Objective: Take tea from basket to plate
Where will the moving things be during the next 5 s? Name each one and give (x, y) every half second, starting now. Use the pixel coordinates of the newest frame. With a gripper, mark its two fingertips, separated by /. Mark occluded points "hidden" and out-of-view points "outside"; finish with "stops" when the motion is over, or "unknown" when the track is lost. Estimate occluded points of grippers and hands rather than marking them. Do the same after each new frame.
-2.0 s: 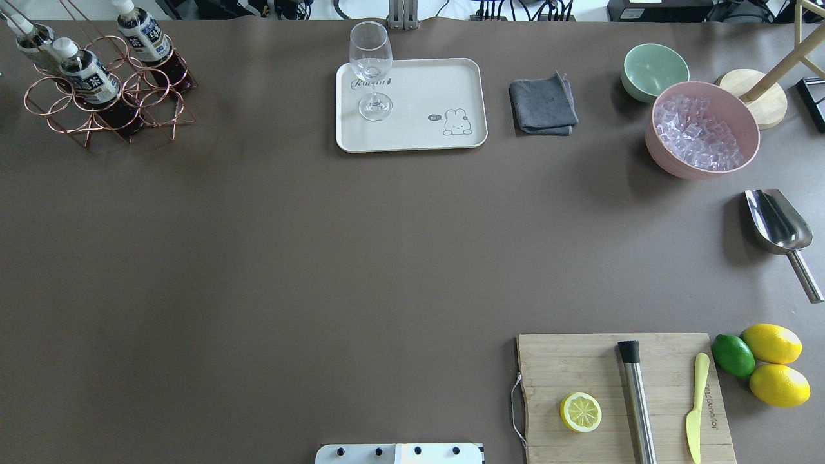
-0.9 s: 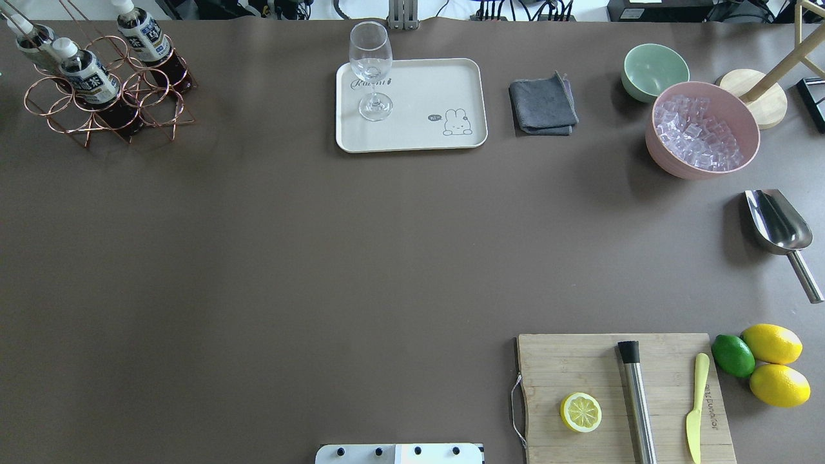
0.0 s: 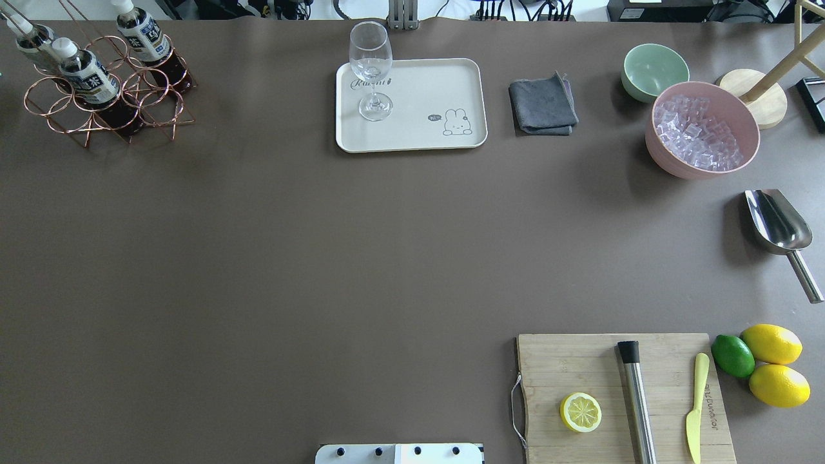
copper wire basket: (103, 85) (103, 85) (103, 85) (103, 85) (103, 85) (103, 85) (103, 85) (103, 85) (103, 85) (92, 78) (71, 66)
tea bottle with white cap: (155, 49) (155, 49) (155, 49) (155, 49) (155, 49) (155, 49) (155, 49) (155, 49) (155, 49) (148, 45) (130, 33)
tea bottle with white cap: (99, 89) (99, 89) (99, 89) (99, 89) (99, 89) (99, 89) (99, 89) (99, 89) (99, 89) (86, 81) (58, 69)
tea bottle with white cap: (53, 63) (53, 63) (53, 63) (53, 63) (53, 63) (53, 63) (53, 63) (53, 63) (53, 63) (42, 52) (19, 31)
robot's left gripper: outside outside outside outside outside outside outside/(17, 3) outside/(14, 1) outside outside outside

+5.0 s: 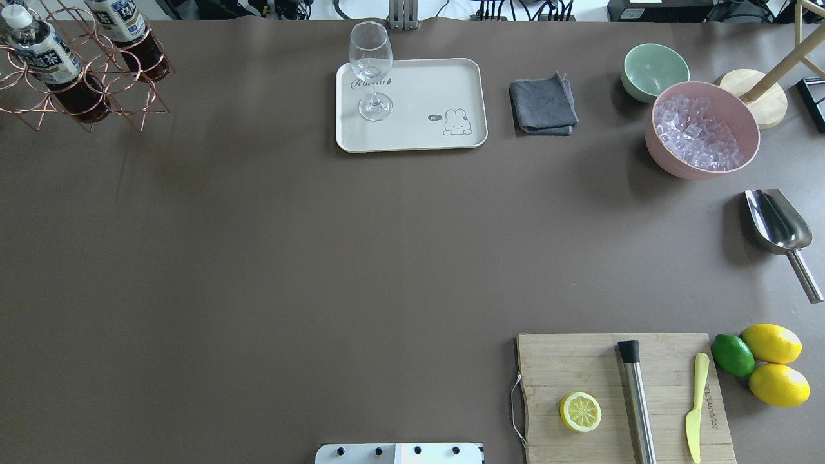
copper wire basket: (70, 62) (80, 99) (67, 111) (91, 152) (205, 203) (297, 229) (363, 223) (375, 246) (397, 257) (409, 263) (407, 262)
tea bottle with white cap: (129, 30) (137, 60) (119, 70) (138, 108) (263, 164) (357, 190) (413, 180) (429, 211) (443, 217) (451, 220) (452, 220)
tea bottle with white cap: (58, 66) (53, 98) (40, 114) (68, 162) (198, 218) (298, 246) (360, 241) (378, 266) (400, 277) (412, 284) (410, 284)
tea bottle with white cap: (18, 28) (21, 51) (17, 49) hidden hidden (238, 198) (301, 195) (315, 216) (334, 233) (344, 242) (343, 240)
robot's left gripper: outside outside outside outside (135, 105)/(133, 123) (285, 143)/(285, 159) (358, 154)/(360, 169) (397, 174)/(399, 190) (411, 190)/(413, 205) (415, 198)/(417, 213) (414, 198)/(416, 214)

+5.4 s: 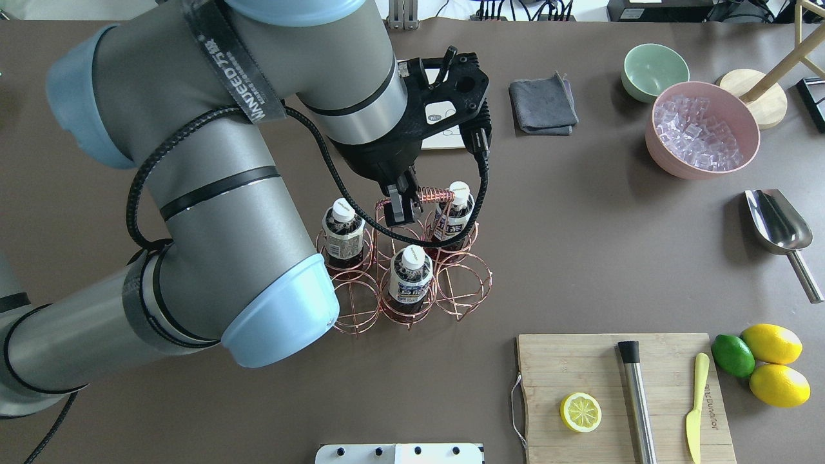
copper wire basket: (406, 262) (406, 262) (406, 262) (406, 262) (406, 261) (408, 261) (412, 259) (419, 257) (424, 256) (419, 254) (417, 253)
tea bottle with white cap: (452, 220) (452, 220) (452, 220) (451, 220) (452, 220) (454, 219) (460, 219) (466, 218) (468, 216) stops
tea bottle with white cap: (409, 284) (408, 284) (408, 284) (407, 283) (408, 282) (410, 281) (414, 280) (419, 278) stops
tea bottle with white cap: (343, 238) (343, 238) (343, 238) (343, 238) (343, 238) (345, 236) (350, 234) (358, 232) (362, 232) (359, 229) (357, 227)
robot's right gripper: outside outside (731, 179)/(782, 166) (632, 187)/(687, 187) (523, 177)/(578, 192) (460, 166)/(514, 188) (435, 182)/(489, 204) (435, 185)/(485, 206) (447, 192)/(472, 202) (455, 186)/(475, 195) (457, 183)/(479, 192)

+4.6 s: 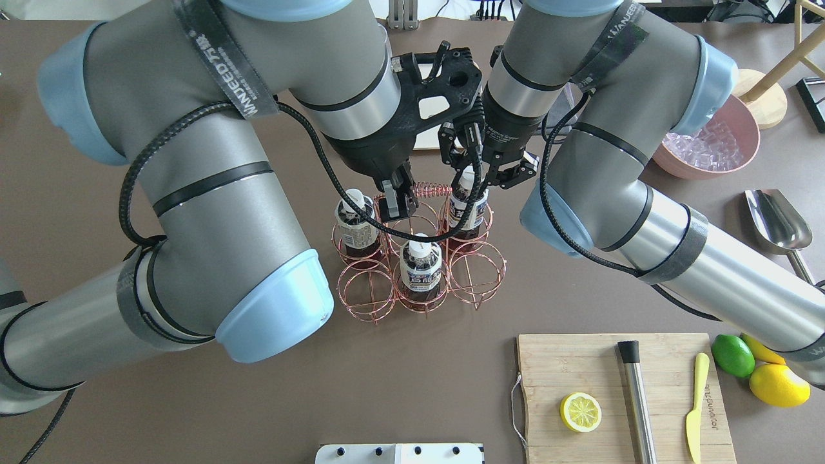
copper wire basket: (419, 254) (417, 253) (414, 253) (412, 252) (410, 251) (405, 244) (413, 242) (414, 240) (413, 240) (411, 231) (344, 181)
tea bottle with white cap: (468, 211) (468, 211) (463, 216) (459, 217) (456, 217) (456, 214) (461, 203) (468, 162) (476, 121) (482, 85) (475, 67)
tea bottle with white cap: (420, 272) (418, 273) (414, 274) (412, 271) (410, 272) (406, 265) (413, 261) (414, 259) (412, 258) (410, 249) (342, 198)
tea bottle with white cap: (358, 228) (356, 227) (354, 227) (351, 223) (349, 225) (346, 221) (350, 219) (349, 220) (349, 218) (349, 208) (278, 165)
robot's left gripper: (409, 193)/(411, 209) (407, 192)/(409, 207) (405, 188)/(407, 203) (402, 187)/(404, 202) (399, 181)/(401, 196) (397, 180)/(399, 195) (396, 179)/(398, 194) (396, 180)/(398, 195) (392, 178)/(394, 193) (365, 146)/(367, 161) (281, 90)/(284, 106)
robot's right gripper: (455, 185)/(476, 194) (456, 183)/(479, 192) (456, 185)/(477, 194) (447, 183)/(478, 196) (445, 183)/(478, 197) (448, 188)/(471, 197) (455, 178)/(475, 187) (471, 121)/(492, 133) (485, 54)/(506, 66) (483, 28)/(501, 37) (470, 32)/(487, 39)

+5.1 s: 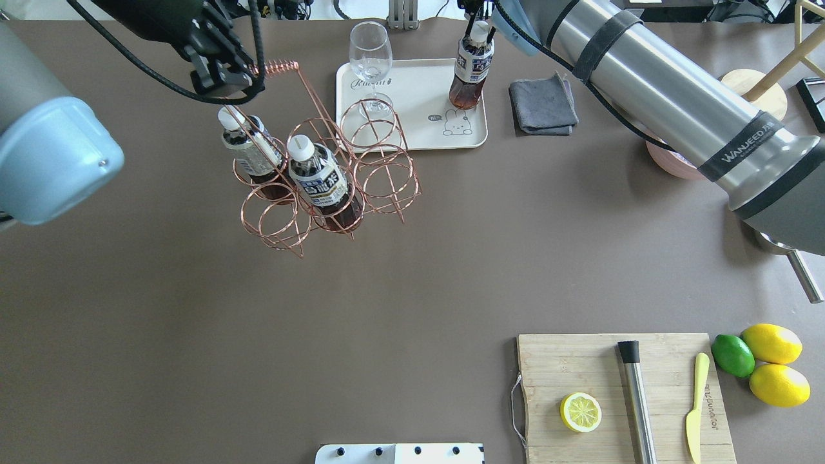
copper wire basket: (325, 168) (229, 117) (166, 102) (140, 99) (125, 82) (111, 64) (117, 60) (137, 70) (148, 73) stops
tea bottle with white cap: (472, 66) (450, 69) (443, 78) stops
tea bottle with white cap: (324, 184) (231, 129) (166, 110) (136, 103) (118, 84) (101, 65) (108, 60) (128, 70) (138, 75) (143, 84) (142, 84)
tea bottle with white cap: (258, 155) (153, 111) (90, 105) (67, 96) (66, 64) (65, 33) (77, 23) (97, 30) (105, 35) (108, 42) (105, 43)
robot's left gripper: (258, 79)/(262, 95) (127, 9)/(133, 24) outside outside outside outside outside outside outside outside outside
robot's right gripper: (469, 33)/(486, 40) (445, 37)/(463, 43) (433, 46)/(459, 54) (409, 30)/(461, 45) (477, 50)/(534, 58) (670, 121)/(723, 114) outside outside outside outside outside

